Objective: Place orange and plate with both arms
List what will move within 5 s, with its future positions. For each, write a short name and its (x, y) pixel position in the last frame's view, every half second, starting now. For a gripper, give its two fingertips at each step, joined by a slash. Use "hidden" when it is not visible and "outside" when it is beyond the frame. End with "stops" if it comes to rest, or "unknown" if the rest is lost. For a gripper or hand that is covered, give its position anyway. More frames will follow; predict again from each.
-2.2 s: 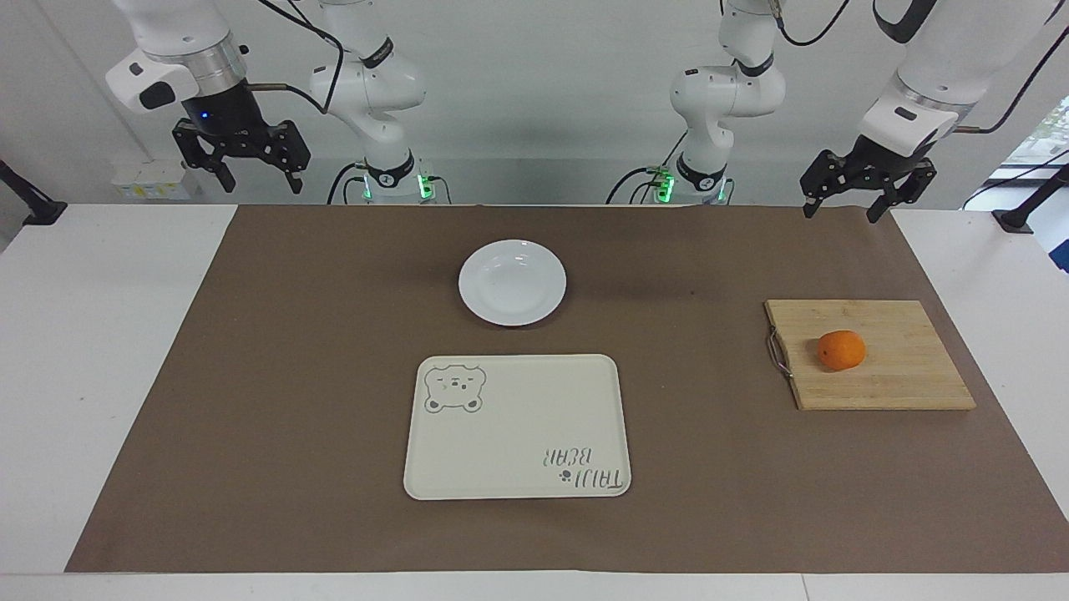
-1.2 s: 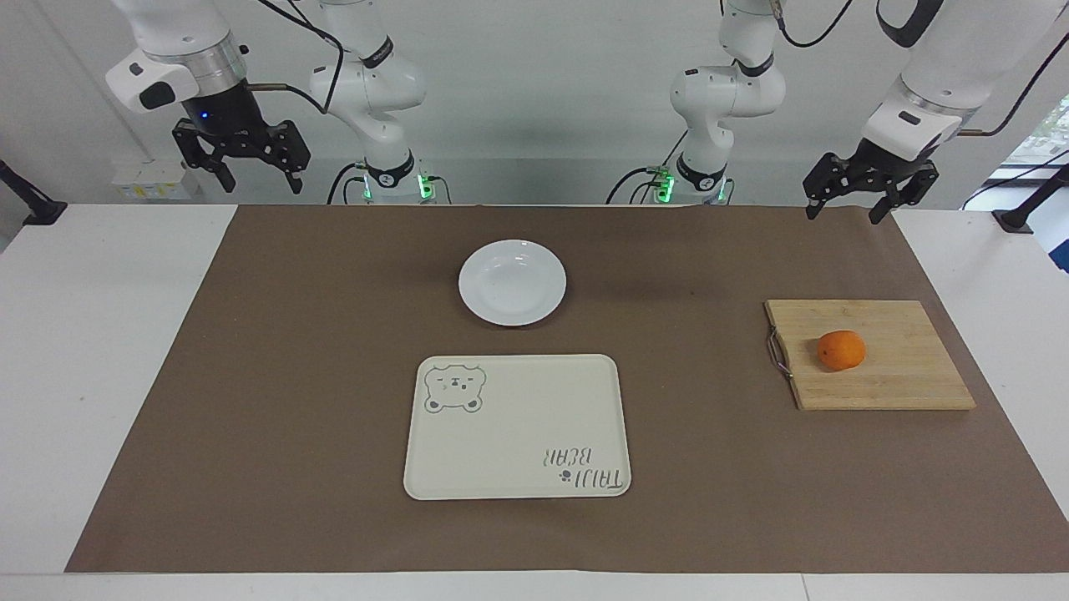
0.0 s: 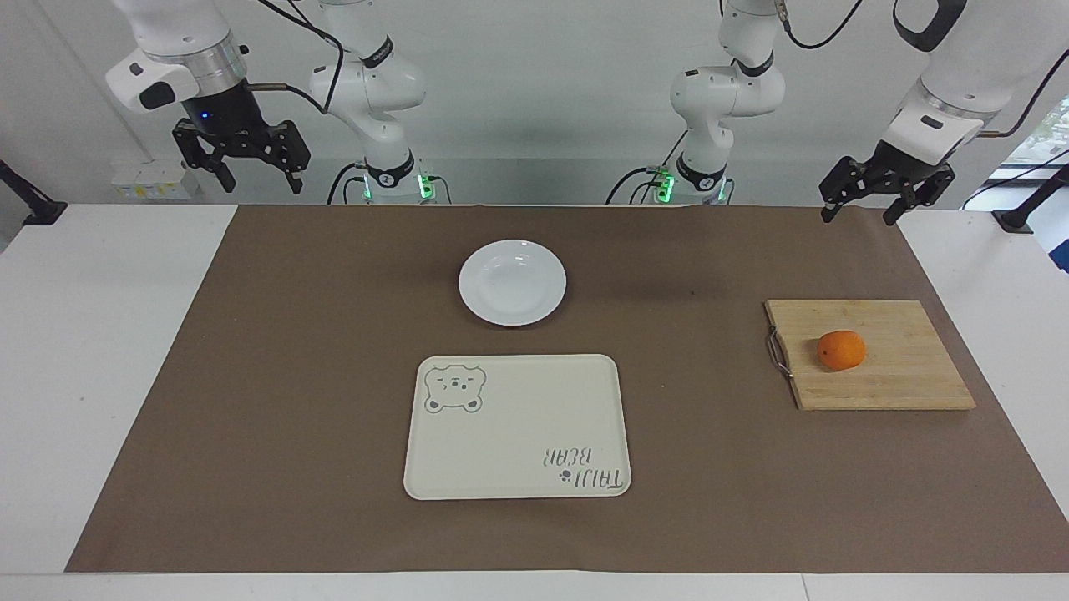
orange: (842, 349) (842, 349) (842, 349) (842, 349) (842, 349) (843, 349) (855, 348) (875, 324) (886, 270) (847, 247) (778, 243)
robot's left gripper: (833, 219)/(891, 220) (866, 252)/(922, 253) (869, 296)/(921, 294) (842, 335)/(887, 329) (824, 349)/(867, 343) (818, 357)/(857, 352) (833, 353)/(867, 350) (859, 318)/(898, 315) (861, 263)/(904, 263) (797, 250)/(842, 252) (715, 244)/(758, 244)

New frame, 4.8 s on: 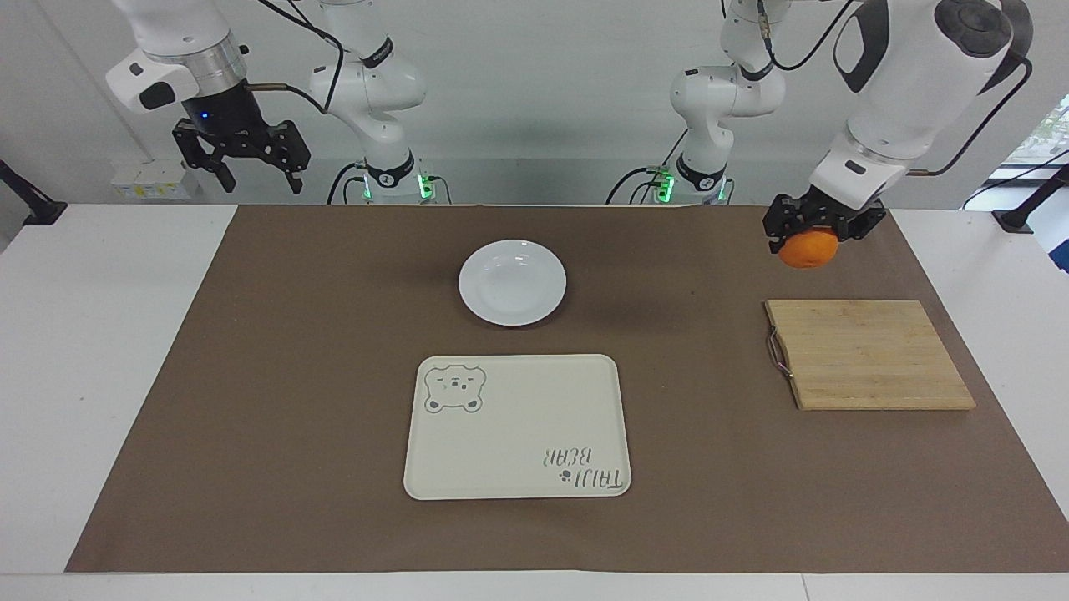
orange: (808, 247) (738, 239) (624, 249) (589, 253) (540, 264) (521, 274) stops
robot's left gripper: (752, 249)/(796, 249) (669, 242)/(712, 242) (598, 254)/(637, 253) (539, 270)/(574, 270) (514, 275)/(548, 273) (497, 284)/(538, 280) (557, 294)/(602, 288) (638, 312)/(687, 309) (730, 306)/(783, 306) (785, 288)/(840, 290) (810, 260)/(866, 260)

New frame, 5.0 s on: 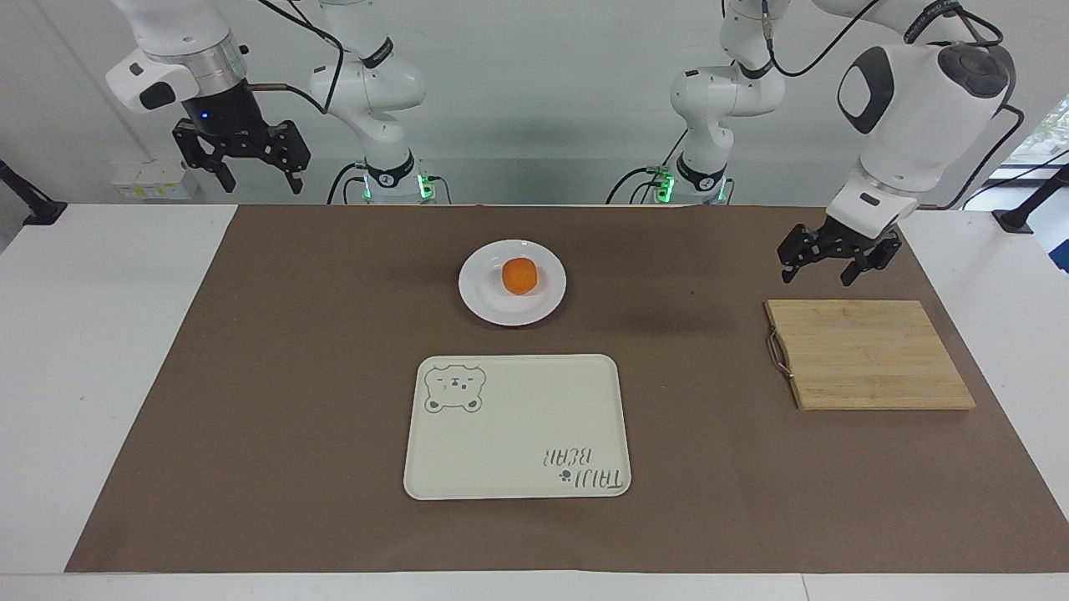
orange: (519, 275) (519, 275) (519, 275) (519, 275) (519, 275) (519, 275) (519, 275) (528, 293) (491, 307) (489, 358) (501, 400)
white plate: (513, 282) (513, 282) (513, 282) (513, 282) (513, 282) (513, 282) (513, 282) (517, 285) (511, 300) (508, 346) (506, 382)
robot's right gripper: (240, 184)/(302, 185) (307, 224)/(359, 215) (387, 282)/(428, 269) (437, 304)/(466, 285) (455, 303)/(477, 286) (472, 297)/(494, 281) (478, 292)/(492, 282) (484, 289)/(486, 288) (477, 304)/(478, 303) (473, 354)/(474, 353) (463, 388)/(465, 387)

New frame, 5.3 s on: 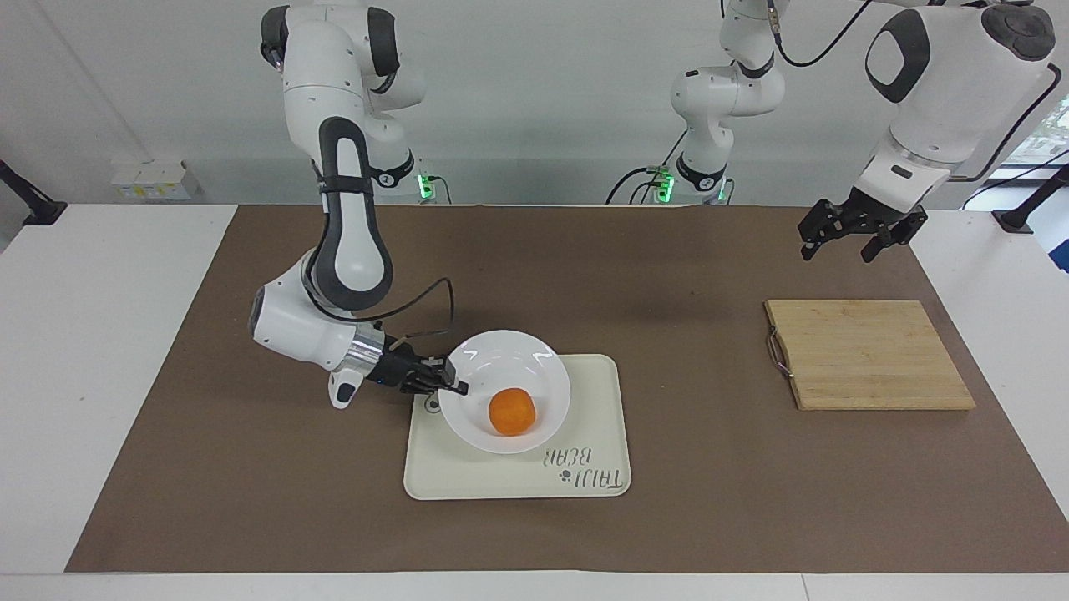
orange: (511, 411) (530, 392) (533, 392) (537, 386) stops
white plate: (504, 391) (510, 401) (513, 409) stops
robot's right gripper: (464, 399)/(466, 398) (471, 402)/(473, 402) (475, 407)/(477, 406) (471, 409)/(485, 403) (416, 407)/(457, 395) (356, 377)/(406, 376) (293, 318)/(342, 326) (259, 278)/(310, 284) (235, 214)/(292, 218) (248, 210)/(308, 211) (244, 213)/(305, 214)

